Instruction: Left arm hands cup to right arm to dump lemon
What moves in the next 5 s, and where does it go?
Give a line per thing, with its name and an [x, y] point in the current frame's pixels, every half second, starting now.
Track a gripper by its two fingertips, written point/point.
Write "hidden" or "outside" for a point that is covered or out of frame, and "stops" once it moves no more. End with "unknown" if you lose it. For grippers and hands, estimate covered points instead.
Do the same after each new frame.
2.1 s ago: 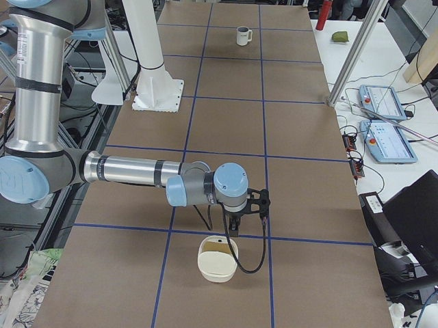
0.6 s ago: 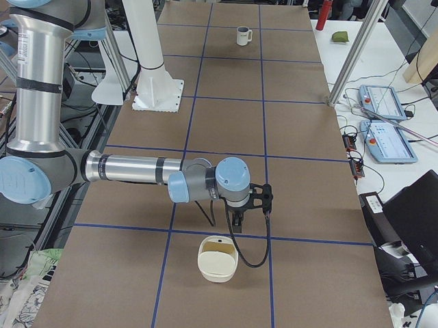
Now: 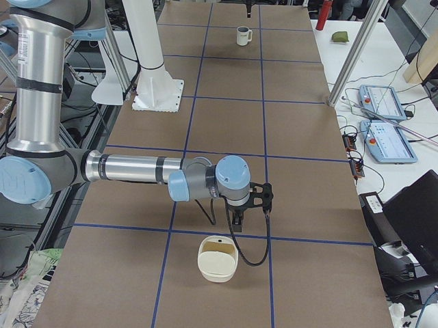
white mug: [243, 36] [243, 36] [243, 36] [247, 35] [255, 31] [263, 28] [264, 38] [265, 48] [270, 59] [272, 67] [267, 71]
robot's left gripper: [249, 14]/[249, 20] [244, 23]/[245, 30] [243, 28]/[244, 33] [244, 32]/[245, 34] [250, 29]/[250, 30] [262, 23]/[262, 23] [263, 30]/[264, 30] [262, 44]/[263, 45] [267, 56]/[268, 56] [270, 62]/[270, 62] [267, 65]/[267, 66]
robot's right gripper: [241, 202]/[239, 226] [240, 202]/[238, 226] [240, 201]/[239, 226] [241, 200]/[240, 224] [249, 186]/[250, 210] [251, 176]/[256, 198] [268, 144]/[277, 163] [278, 102]/[288, 116] [265, 84]/[276, 95] [253, 76]/[264, 85] [249, 74]/[259, 83]

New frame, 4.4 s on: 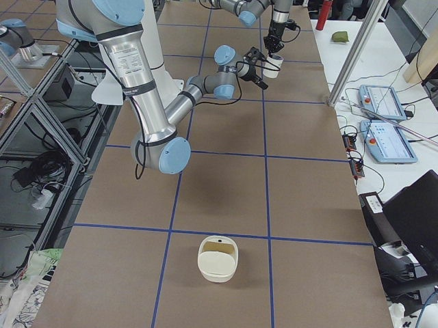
white mug: [273, 66] [268, 70] [264, 73] [259, 76] [256, 75] [255, 75] [255, 76] [254, 83] [254, 110] [253, 136] [246, 163]
robot's left gripper: [270, 60]/[270, 61] [268, 65]/[268, 65] [263, 68]/[263, 68] [257, 69]/[257, 70] [253, 69]/[254, 69] [252, 69]/[253, 69] [249, 65]/[256, 69] [259, 55]/[269, 59] [265, 52]/[275, 56] [266, 52]/[276, 56] [264, 47]/[271, 52]
robot's right gripper: [256, 78]/[267, 88] [250, 74]/[260, 83] [249, 75]/[259, 83] [248, 75]/[258, 84] [248, 75]/[258, 84] [248, 76]/[258, 84] [248, 76]/[257, 84] [251, 81]/[259, 88] [257, 103]/[264, 112] [252, 137]/[258, 147] [240, 165]/[245, 180]

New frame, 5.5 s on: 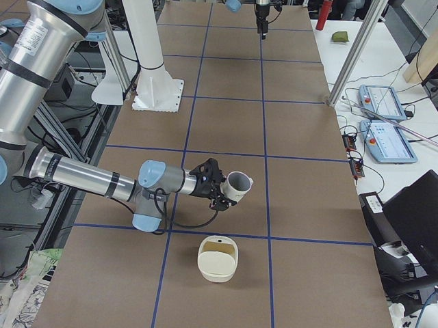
white mug: [236, 187] [221, 204] [212, 216] [215, 219] [218, 222] [222, 217] [224, 214] [225, 213] [226, 212] [223, 215] [219, 219]
robot's left gripper: [260, 36]/[264, 41] [260, 31]/[263, 36] [260, 31]/[263, 36] [260, 30]/[263, 35] [260, 29]/[263, 34] [260, 29]/[263, 34] [261, 29]/[264, 34] [262, 29]/[265, 34] [263, 28]/[266, 33] stops
robot's right gripper: [232, 183]/[236, 203] [218, 194]/[219, 216] [211, 205]/[210, 228] [215, 212]/[211, 233] [220, 209]/[213, 226] [226, 204]/[217, 215] [231, 204]/[222, 210] [232, 201]/[222, 202] [234, 201]/[224, 200] [228, 210]/[219, 207] [222, 218]/[213, 212]

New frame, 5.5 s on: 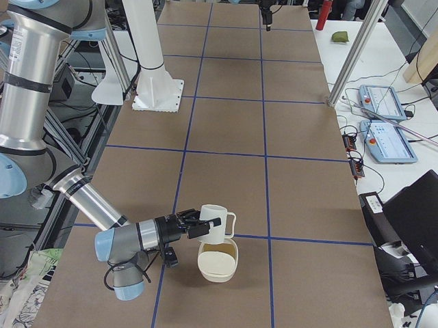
white mug: [214, 224] [217, 223] [217, 221] [218, 218] [218, 217] [221, 216] [224, 215] [227, 214] [238, 209] [249, 203] [270, 188]
robot's right gripper: [222, 220]/[213, 212] [224, 220]/[214, 211] [225, 218]/[215, 208] [225, 216]/[216, 205] [225, 211]/[216, 204] [228, 205]/[220, 205] [229, 198]/[224, 207] [228, 198]/[226, 215] [233, 201]/[232, 223] [249, 189]/[249, 213] [275, 176]/[277, 200]

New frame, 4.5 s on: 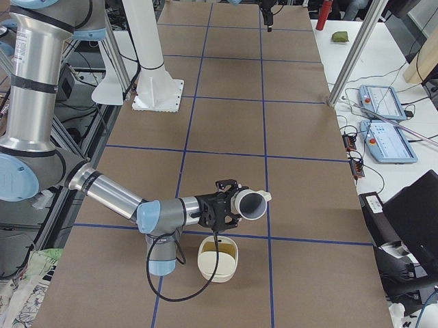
white mug: [249, 204] [270, 188] [290, 173] [311, 157] [298, 130] [281, 103] [265, 75] [261, 68] [260, 67] stops
robot's left gripper: [266, 27]/[270, 34] [266, 28]/[269, 34] [265, 29]/[268, 35] [263, 31]/[266, 38] [261, 36]/[264, 42] [260, 38]/[262, 44] [257, 40]/[260, 45] [254, 41]/[257, 44] [257, 43]/[261, 44] [263, 48]/[268, 50] [260, 54]/[265, 55]
robot's right gripper: [249, 189]/[249, 213] [274, 176]/[277, 200] [298, 171]/[305, 192] [305, 160]/[316, 174] [292, 123]/[302, 131] [274, 97]/[281, 103] [260, 76]/[266, 81] [258, 69]/[263, 74] stops

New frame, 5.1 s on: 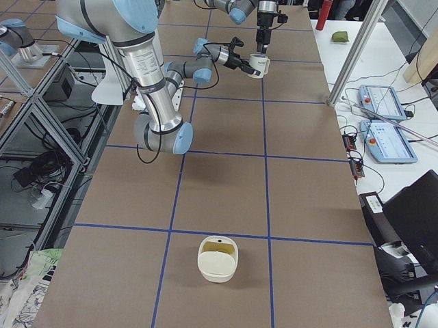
white mug: [258, 66] [258, 66] [258, 66] [258, 66] [258, 66] [259, 66] [273, 56] [288, 47] [291, 38] [279, 32] [266, 26]
robot's left gripper: [260, 54]/[264, 56] [256, 58]/[260, 59] [255, 61]/[257, 63] [255, 62]/[256, 63] [255, 63]/[255, 63] [256, 62]/[257, 62] [269, 54]/[269, 54] [287, 45]/[287, 45] [295, 30]/[295, 30] [285, 23]/[285, 23] [266, 21]/[266, 21]
robot's right gripper: [256, 70]/[260, 75] [256, 70]/[260, 75] [256, 70]/[260, 75] [255, 70]/[260, 75] [255, 69]/[260, 75] [255, 70]/[260, 75] [255, 71]/[260, 76] [257, 69]/[262, 75] [274, 71]/[281, 79] [287, 78]/[294, 92] [290, 93]/[295, 110]

